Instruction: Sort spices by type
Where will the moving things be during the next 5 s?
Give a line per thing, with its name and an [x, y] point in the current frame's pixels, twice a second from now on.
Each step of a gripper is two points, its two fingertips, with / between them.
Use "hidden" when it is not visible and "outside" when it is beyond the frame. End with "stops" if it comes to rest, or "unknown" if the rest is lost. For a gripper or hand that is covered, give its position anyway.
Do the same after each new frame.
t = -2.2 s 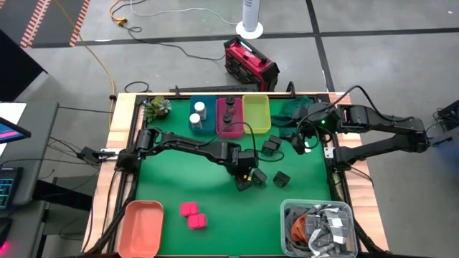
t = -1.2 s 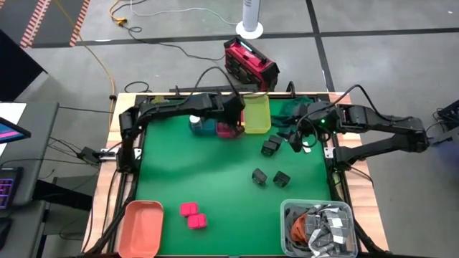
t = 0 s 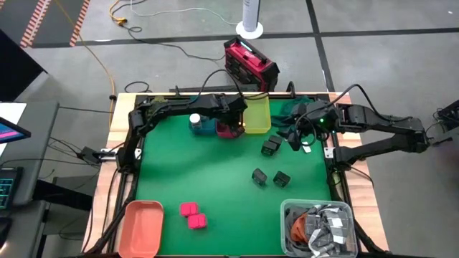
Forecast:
robot's left gripper: [232, 118]/[237, 125] [235, 113]/[241, 122] [252, 136]/[253, 147] [264, 161]/[263, 173] [262, 166]/[260, 177] [262, 157]/[263, 168] [237, 145]/[238, 154] [201, 175]/[202, 185] [182, 195]/[185, 207] [179, 204]/[181, 218] [182, 204]/[184, 218]
robot's right gripper: [277, 132]/[282, 122] [277, 133]/[282, 122] [287, 137]/[292, 126] [289, 137]/[296, 128] [288, 139]/[296, 131] [288, 143]/[295, 134] [278, 146]/[283, 135] [273, 148]/[277, 135] [268, 144]/[272, 132] stops

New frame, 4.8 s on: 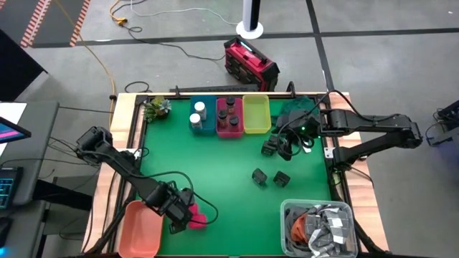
pink cube: [189, 209] [190, 209] hidden hidden hidden [147, 226] hidden hidden hidden [147, 221] [147, 221]
robot's left gripper: [179, 205]/[181, 218] [188, 201]/[189, 216] [195, 195]/[197, 206] [191, 187]/[193, 195] [148, 217]/[149, 226] [140, 224]/[147, 230] [139, 220]/[148, 225] [139, 217]/[148, 222] [136, 215]/[150, 222] [181, 203]/[188, 216] [201, 216]/[202, 232]
robot's right gripper: [268, 144]/[272, 132] [268, 145]/[272, 133] [268, 145]/[272, 133] [268, 145]/[272, 132] [267, 138]/[272, 126] [268, 134]/[272, 122] stops

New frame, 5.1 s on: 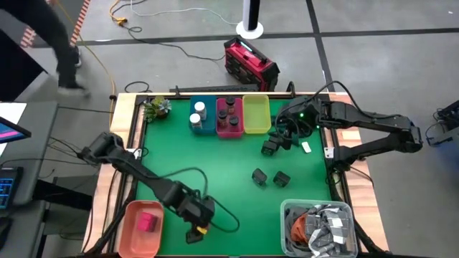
pink cube: [147, 221] [147, 221] [147, 221] hidden hidden [147, 221] hidden [143, 214] stops
pink cube: hidden hidden hidden [159, 216] [149, 223] [141, 225] [148, 224] stops
robot's left gripper: [202, 216]/[202, 233] [201, 215]/[202, 232] [199, 213]/[201, 224] [163, 209]/[167, 219] [131, 213]/[138, 221] [122, 213]/[132, 218] [130, 215]/[140, 219] [132, 214]/[143, 220] [131, 211]/[145, 218] [169, 176]/[177, 188] [212, 140]/[219, 151]

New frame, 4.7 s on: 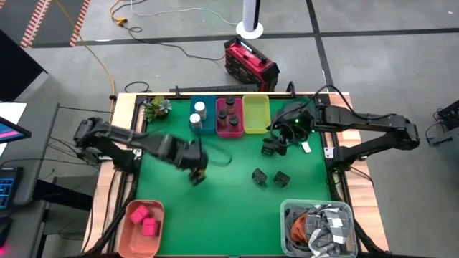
robot's left gripper: [192, 160]/[199, 172] [219, 137]/[226, 147] [233, 127]/[241, 136] [238, 111]/[245, 121] [236, 113]/[244, 120] [238, 107]/[247, 114] [237, 118]/[245, 126] [231, 127]/[239, 135] [223, 121]/[231, 131] [208, 115]/[216, 127] [199, 113]/[208, 125]
robot's right gripper: [263, 140]/[267, 128] [275, 139]/[279, 127] [281, 137]/[285, 125] [288, 132]/[293, 121] [281, 139]/[285, 128] [277, 139]/[280, 128] [277, 137]/[280, 126] [282, 167]/[282, 155] [279, 182]/[284, 170] [281, 183]/[286, 172] [281, 180]/[283, 174]

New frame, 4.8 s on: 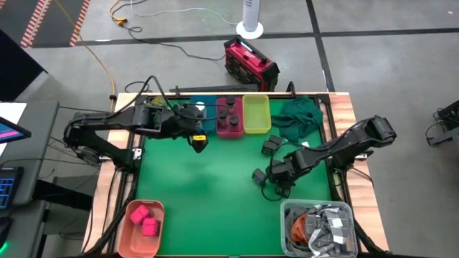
robot's left gripper: [202, 119]/[210, 131] [196, 101]/[206, 113] [212, 114]/[222, 122] [196, 108]/[207, 114] [181, 100]/[192, 107] [181, 101]/[192, 109] [180, 102]/[191, 109] [187, 108]/[198, 111] [188, 112]/[197, 119] [176, 117]/[184, 126] [175, 119]/[182, 129]
robot's right gripper: [281, 184]/[284, 177] [273, 162]/[276, 155] [263, 119]/[265, 112] [254, 117]/[256, 110] [251, 115]/[254, 108] [249, 110]/[253, 101] [248, 144]/[250, 135] [254, 167]/[258, 156] [252, 173]/[259, 164] [255, 181]/[264, 172] [258, 179]/[266, 171]

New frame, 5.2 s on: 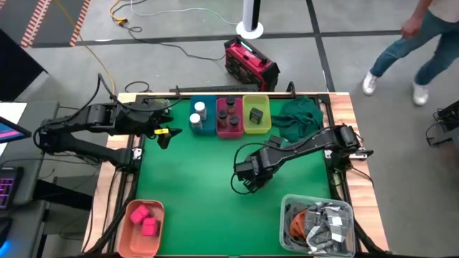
black cube: [259, 176] [258, 176] [253, 154] [259, 106] [261, 96] [257, 110] [257, 113] [256, 115] [255, 118] hidden hidden
robot's left gripper: [175, 119]/[182, 129] [174, 119]/[181, 129] [179, 120]/[185, 131] [182, 115]/[191, 124] [184, 109]/[194, 117] [184, 110]/[194, 118] [184, 110]/[194, 118] [184, 110]/[194, 118] [185, 113]/[195, 121] [185, 114]/[194, 123] [182, 115]/[191, 124]
robot's right gripper: [260, 180]/[269, 172] [256, 181]/[261, 176] [248, 157]/[253, 151] [261, 102]/[266, 97] [260, 95]/[265, 90] [258, 109]/[261, 103] [251, 115]/[253, 108] [250, 112]/[253, 106] [251, 122]/[253, 114] [250, 112]/[254, 102] [253, 133]/[256, 123]

